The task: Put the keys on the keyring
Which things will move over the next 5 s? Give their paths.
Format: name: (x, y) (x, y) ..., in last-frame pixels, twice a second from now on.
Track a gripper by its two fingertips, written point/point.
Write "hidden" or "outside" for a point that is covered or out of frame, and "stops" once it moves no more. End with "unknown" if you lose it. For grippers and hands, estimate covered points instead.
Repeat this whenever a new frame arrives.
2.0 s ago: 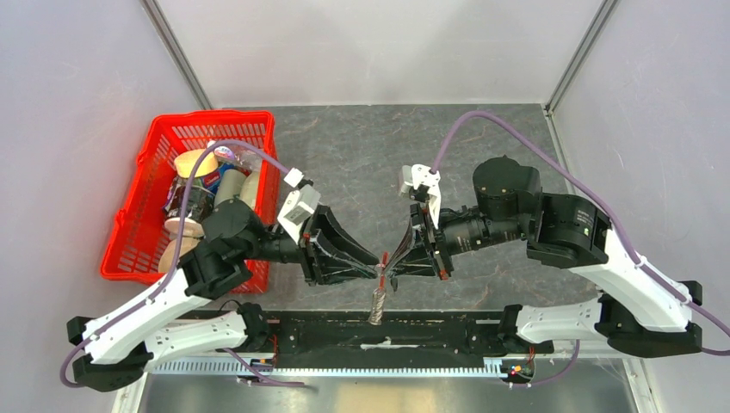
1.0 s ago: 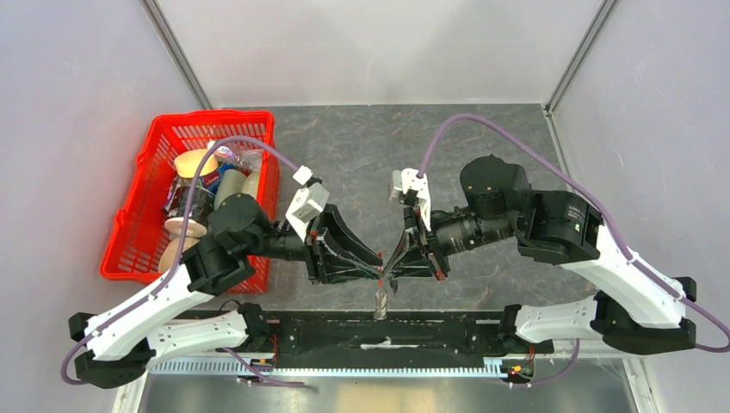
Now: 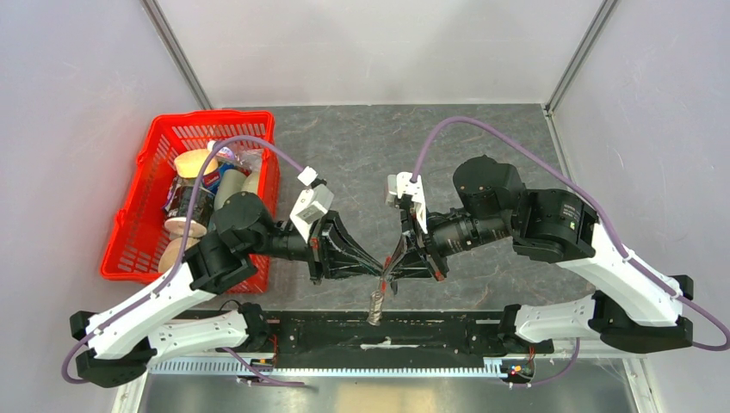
metal keyring holder with red handle: (380, 290) (376, 281) (378, 278) (378, 277) (374, 274) (370, 275) (363, 271) (358, 261) (346, 258) (341, 259) (348, 251)
black-headed key: (392, 286) (383, 277) (382, 276) (383, 275) (383, 272) (378, 275) (369, 271) (363, 262) (351, 262) (351, 254) (352, 250)
robot's left gripper: (382, 271)/(382, 271) (376, 265)/(376, 265) (376, 261)/(376, 261) (376, 259)/(376, 259) (374, 255)/(374, 255) (369, 253)/(369, 253) (360, 247)/(360, 247) (353, 240)/(353, 240) (344, 231)/(344, 231) (341, 226)/(341, 226) (342, 225)/(342, 225)
robot's right gripper: (384, 275)/(384, 275) (384, 275)/(384, 259) (390, 265)/(390, 249) (383, 262)/(383, 255) (382, 259)/(382, 259) (377, 264)/(377, 264) (368, 261)/(368, 261) (368, 265)/(367, 257) (378, 247)/(376, 233) (353, 237)/(354, 224) (350, 234)/(351, 224)

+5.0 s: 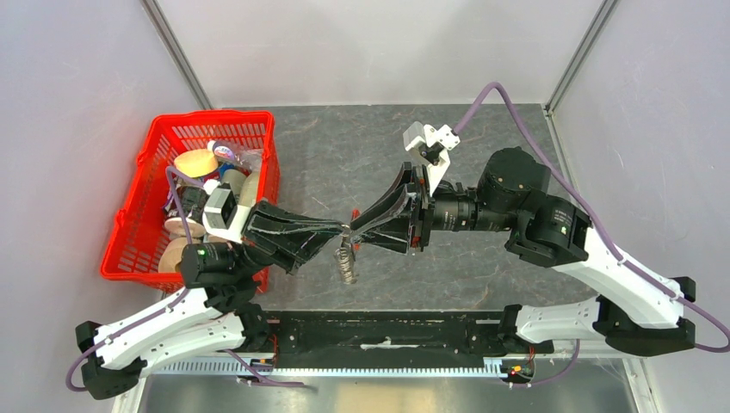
metal keyring holder with red handle: (349, 250) (341, 255) (349, 261) (371, 282) (370, 301) (366, 305) (365, 301) (365, 299) (364, 296) (364, 289) (363, 280)
black-headed key: (352, 250) (351, 249) (357, 257) (376, 284) (375, 299) (372, 301) (371, 297) (372, 292) (370, 290) (368, 286) (368, 280)
robot's left gripper: (342, 225)/(342, 225) (341, 223)/(341, 223) (344, 233)/(343, 237) (336, 251)/(332, 264) (369, 270)/(367, 281) (368, 276)/(366, 285) (369, 280)/(369, 280) (368, 277)/(368, 277) (364, 270)/(364, 270) (362, 268)/(362, 268) (363, 261)/(363, 261)
robot's right gripper: (350, 233)/(350, 224) (347, 228)/(347, 227) (353, 236)/(353, 236) (373, 271)/(373, 271) (376, 284)/(376, 284) (370, 283)/(370, 283) (370, 282)/(370, 282) (369, 281)/(369, 279) (380, 278)/(378, 263) (371, 274)/(370, 262) (369, 273)/(368, 270)

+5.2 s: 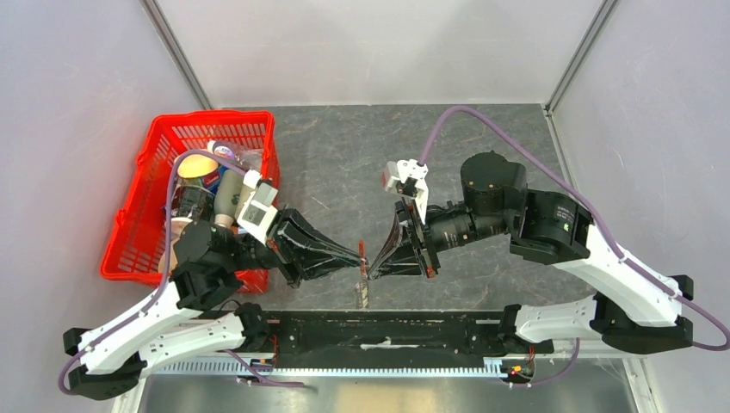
metal keyring holder with red handle: (363, 275) (360, 283) (351, 283) (354, 270) (350, 273) (349, 272) (357, 257) (371, 251) (372, 252) (369, 247) (370, 244)
black-headed key: (367, 277) (366, 278) (357, 277) (356, 273) (353, 269) (354, 265) (364, 250) (377, 244) (378, 246) (377, 242) (377, 239)
robot's left gripper: (362, 259)/(362, 259) (360, 256)/(360, 256) (351, 250)/(351, 250) (352, 246)/(352, 246) (348, 247)/(348, 247) (341, 250)/(341, 250) (361, 232)/(361, 232) (373, 225)/(373, 225) (366, 229)/(366, 229) (367, 220)/(367, 220) (369, 218)/(369, 218)
robot's right gripper: (369, 273)/(369, 273) (366, 271)/(366, 271) (360, 268)/(360, 268) (358, 266)/(358, 266) (355, 263)/(355, 263) (381, 269)/(378, 250) (408, 276)/(409, 254) (392, 271)/(410, 244) (390, 270)/(407, 237) (366, 269)/(381, 238) (359, 257)/(371, 234)

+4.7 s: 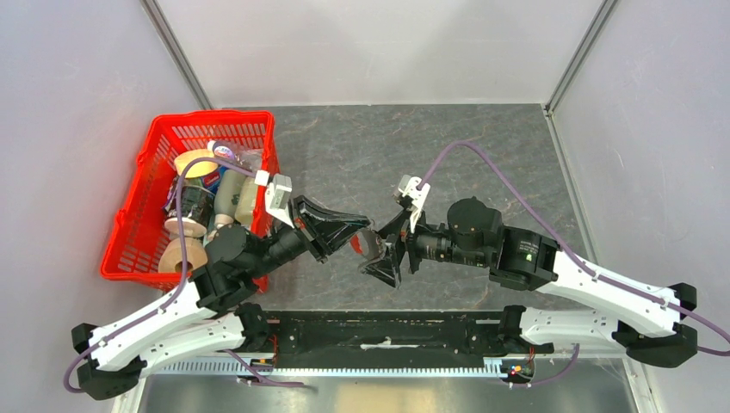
metal keyring holder with red handle: (367, 244) (372, 243) (374, 252) (366, 297) (357, 313) (359, 311) (359, 316) (363, 315) (369, 313) (373, 301) (368, 271)
black-headed key: (376, 240) (378, 238) (378, 253) (372, 290) (360, 308) (359, 311) (362, 310) (367, 306) (371, 301) (365, 289) (345, 256)
robot's left gripper: (368, 219)/(368, 219) (371, 219)/(371, 219) (372, 236)/(372, 236) (371, 272)/(371, 272) (355, 292)/(355, 292) (354, 294)/(354, 294) (356, 293)/(356, 293) (358, 288)/(358, 288) (362, 274)/(359, 281) (331, 247)/(331, 256) (328, 243)/(330, 250)
robot's right gripper: (359, 265)/(375, 235) (360, 254)/(372, 232) (406, 270)/(418, 234) (409, 299)/(409, 256) (400, 308)/(393, 263) (381, 307)/(370, 263) (373, 307)/(365, 284) (376, 302)/(376, 302) (376, 297)/(376, 297) (379, 289)/(379, 289) (369, 251)/(369, 251)

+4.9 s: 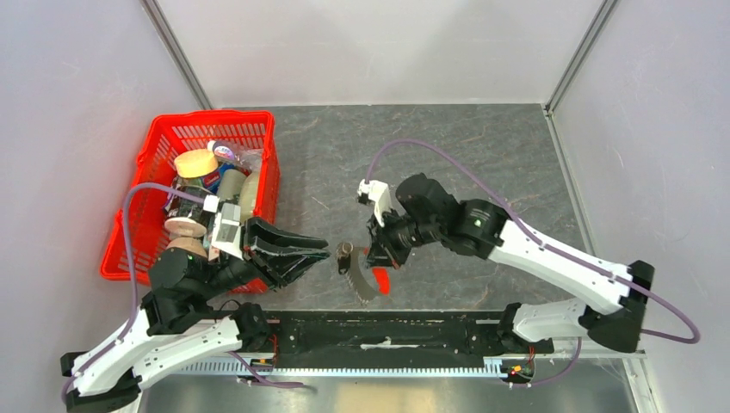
metal keyring holder with red handle: (367, 274) (372, 262) (388, 266) (416, 242) (437, 232) (436, 237) (421, 245) (422, 250) (410, 255) (369, 265) (386, 273)
black-headed key: (343, 260) (353, 246) (368, 250) (395, 224) (413, 218) (404, 224) (396, 231) (402, 233) (395, 234) (359, 242) (375, 244)
robot's right gripper: (366, 262)/(366, 262) (371, 251)/(371, 251) (385, 256)/(385, 256) (415, 228)/(415, 228) (428, 223)/(428, 223) (436, 219)/(436, 219) (429, 228)/(429, 228) (428, 241)/(428, 241) (411, 245)/(411, 245) (366, 255)/(366, 255) (393, 262)/(393, 262)

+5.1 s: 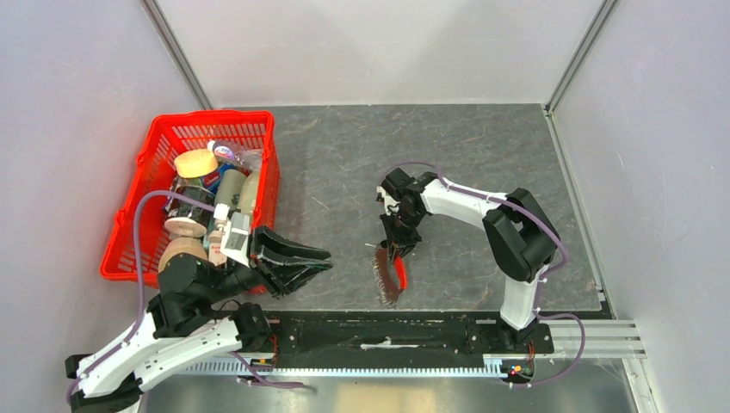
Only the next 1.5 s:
metal keyring holder with red handle: (389, 274) (401, 265) stops
robot's left gripper: (332, 254)/(333, 261) (336, 253)/(337, 260) (336, 247)/(339, 260) (330, 228)/(340, 255)
robot's right gripper: (393, 262)/(394, 262) (407, 245)/(427, 243) (416, 199)/(446, 194) (436, 195)/(469, 190)

